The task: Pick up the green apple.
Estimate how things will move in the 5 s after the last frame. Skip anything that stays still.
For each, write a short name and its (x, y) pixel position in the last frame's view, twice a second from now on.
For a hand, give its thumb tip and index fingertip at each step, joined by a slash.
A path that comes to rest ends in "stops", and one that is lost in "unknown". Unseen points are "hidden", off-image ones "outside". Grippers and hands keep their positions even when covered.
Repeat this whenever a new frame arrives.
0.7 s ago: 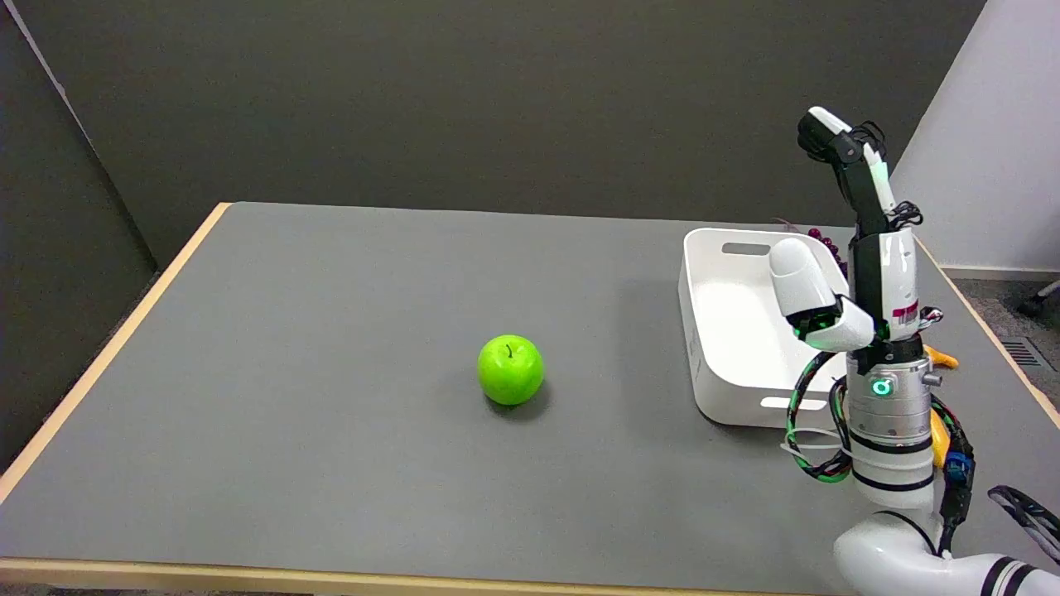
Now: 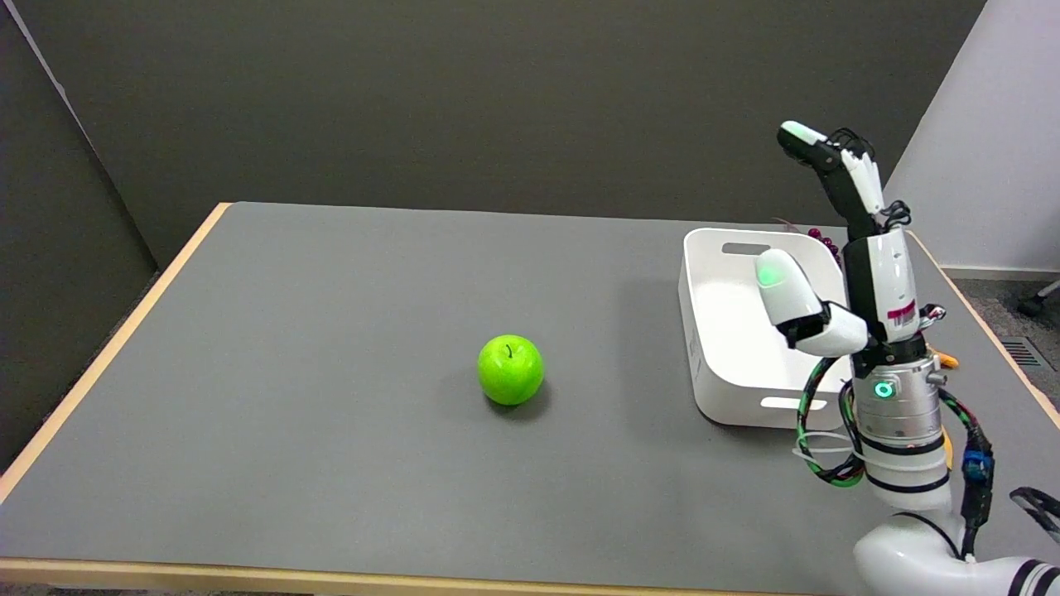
green apple: (510, 369) (510, 369) (510, 369) (510, 369) (510, 369) (510, 369) (510, 369) (510, 369) (513, 375) (517, 382) (525, 307)
white robot hand: (768, 255)/(785, 127) (728, 245)/(734, 125) (688, 236)/(683, 122) (626, 262)/(608, 159) (545, 322)/(522, 228) (478, 357)/(457, 271) (464, 376)/(446, 297) (479, 399)/(462, 325) (495, 409)/(476, 343) (496, 429)/(493, 350) (498, 360)/(505, 269)

